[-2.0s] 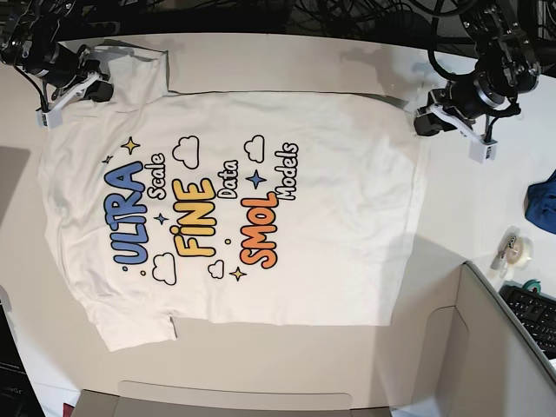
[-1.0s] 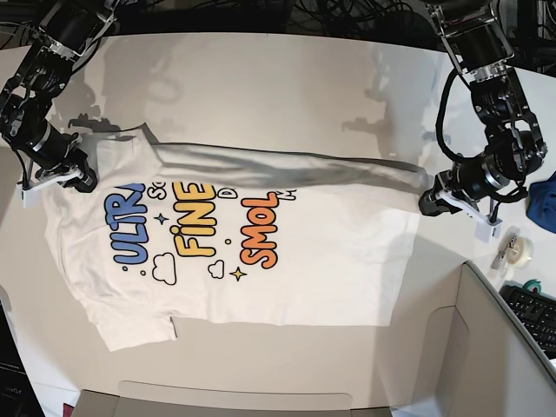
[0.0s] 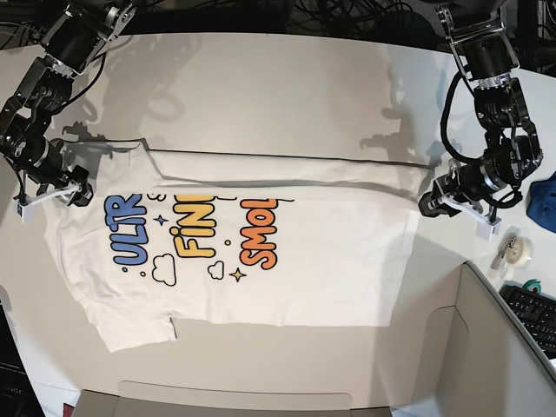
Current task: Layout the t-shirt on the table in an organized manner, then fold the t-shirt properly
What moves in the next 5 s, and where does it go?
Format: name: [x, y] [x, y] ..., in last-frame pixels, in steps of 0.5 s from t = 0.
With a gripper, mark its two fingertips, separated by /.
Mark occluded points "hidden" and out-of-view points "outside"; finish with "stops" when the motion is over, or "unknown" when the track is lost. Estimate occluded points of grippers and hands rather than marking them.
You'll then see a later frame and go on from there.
robot's left gripper: [417, 230]/[407, 233] [417, 230]/[403, 232] [411, 213]/[395, 212] [410, 206]/[394, 206] [410, 204]/[394, 204] [409, 202]/[394, 202] [409, 196]/[394, 196] [439, 195]/[430, 205] [432, 203]/[424, 214] [411, 209]/[403, 219] [409, 202]/[409, 203]
robot's right gripper: [88, 225]/[71, 213] [33, 235]/[21, 215] [60, 189]/[54, 168] [67, 203]/[67, 179] [56, 179]/[59, 155] [65, 207]/[70, 182] [79, 198]/[79, 196] [79, 198]/[79, 196] [79, 197]/[79, 195] [79, 197]/[79, 195] [78, 187]/[78, 185]

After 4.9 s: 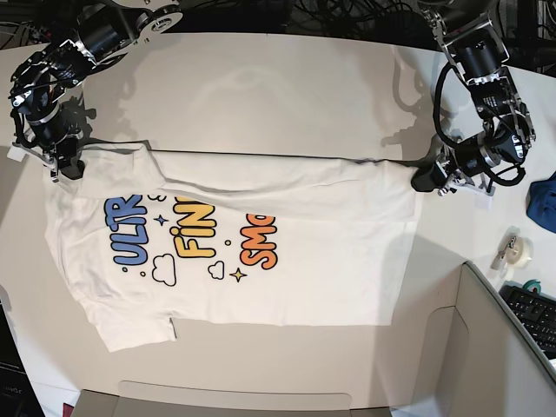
white printed t-shirt: [223, 240] [220, 191] [221, 167] [222, 156] stops
robot's left gripper: [409, 210]/[408, 211] [412, 155]/[411, 155] [424, 120]/[424, 120] [425, 116]/[424, 116] [430, 115]/[421, 118] [457, 120]/[449, 124] [451, 216]/[442, 218] [430, 251]/[422, 258] [407, 251]/[399, 258] [386, 257]/[385, 257] [386, 256]/[385, 256]
robot's right gripper: [81, 193]/[81, 191] [47, 133]/[47, 131] [47, 102]/[47, 101] [51, 98]/[51, 96] [49, 100]/[48, 85] [3, 79]/[4, 64] outside [59, 255]/[48, 245] [71, 265]/[60, 255] [78, 259]/[68, 248] [94, 293]/[83, 283]

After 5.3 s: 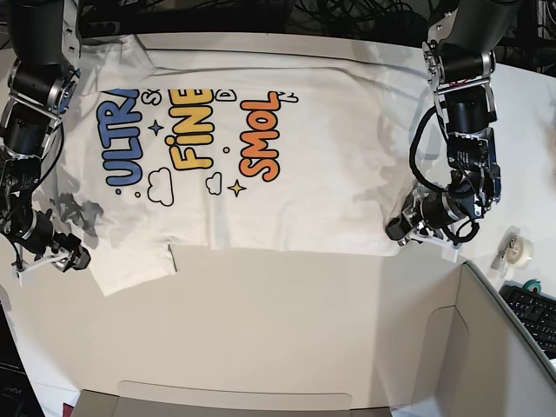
white printed t-shirt: [222, 155] [222, 155] [222, 155] [222, 155] [227, 142] [231, 129] [231, 115] [228, 108] stops
robot's left gripper: [386, 256]/[385, 256] [386, 256]/[385, 256] [386, 255]/[385, 256] [386, 256]/[385, 256] [385, 254]/[384, 254] [411, 216]/[409, 216] [409, 178]/[408, 177] [405, 148]/[404, 148] [406, 142]/[399, 142] [408, 143]/[399, 143] [425, 150]/[417, 150]
robot's right gripper: [83, 292]/[65, 278] [78, 258]/[58, 249] [98, 261]/[79, 253] [98, 255]/[96, 255] [89, 248]/[87, 248] [56, 214]/[54, 214] [47, 172]/[44, 172] [56, 156]/[53, 157] [55, 155]/[53, 155] [60, 154]/[47, 156] [48, 170]/[33, 171]

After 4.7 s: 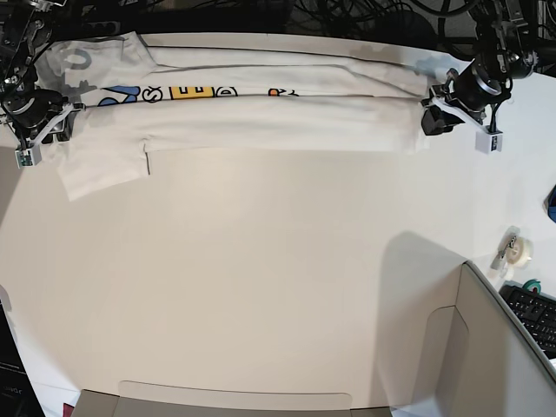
robot's left gripper: [410, 144]/[400, 144] [426, 150]/[417, 150] [422, 150]/[414, 151] [422, 151]/[413, 151] [422, 151]/[413, 151] [419, 156]/[410, 157] [419, 156]/[411, 157] [419, 154]/[410, 155] [421, 156]/[412, 156] [461, 150]/[451, 158] [438, 136]/[425, 143]
robot's right gripper: [61, 154]/[46, 156] [31, 186]/[16, 187] [55, 199]/[42, 195] [72, 208]/[55, 203] [85, 211]/[80, 209] [80, 212]/[78, 212] [140, 117]/[138, 118] [153, 100]/[152, 101] [153, 99]/[130, 113] [100, 138]/[71, 144] [100, 138]/[72, 144]

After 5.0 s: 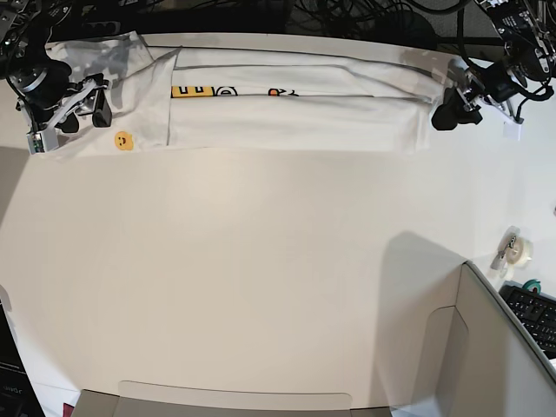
white printed t-shirt: [228, 100] [228, 100] [228, 100] [228, 100] [228, 99] [230, 102] [231, 103] [214, 99] [187, 100] [169, 99] [162, 99]
robot's left gripper: [438, 136]/[425, 143] [423, 137]/[408, 144] [415, 138]/[399, 145] [396, 134]/[381, 140] [397, 135]/[383, 142] [393, 128]/[389, 131] [393, 138]/[392, 139] [363, 142]/[361, 142] [289, 130]/[287, 129] [221, 133]/[219, 131] [203, 128]/[201, 126]
robot's right gripper: [100, 138]/[72, 144] [100, 138]/[72, 144] [100, 137]/[72, 143] [101, 134]/[73, 139] [101, 132]/[73, 138] [101, 133]/[73, 139] [101, 141]/[73, 147] [87, 149]/[59, 154] [19, 132]/outside [18, 125]/outside [19, 125]/outside

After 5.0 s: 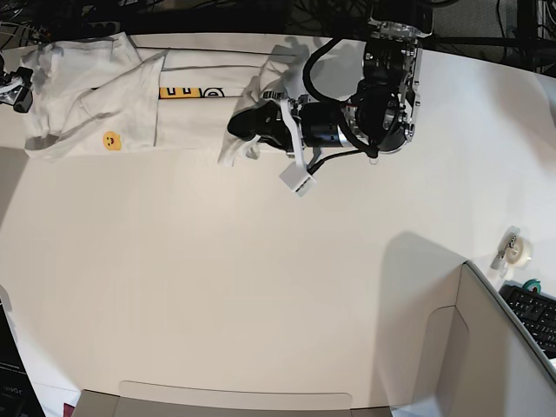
robot's left gripper: [203, 128]/[201, 126] [173, 111]/[171, 108] [174, 114]/[171, 109] [165, 125]/[151, 103] [186, 123]/[172, 101] [186, 129]/[172, 108] [186, 131]/[172, 110] [237, 98]/[226, 83] [238, 93]/[228, 78] [238, 94]/[227, 80] [250, 87]/[249, 87]
robot's right gripper: [19, 125]/outside [24, 122]/[2, 115] [24, 122]/[2, 115] [24, 123]/[2, 115] outside [33, 155]/[16, 148] [43, 148]/[27, 141] [60, 145]/[44, 140] [66, 135]/[51, 130] [73, 128]/[58, 125] [100, 121]/[98, 122]

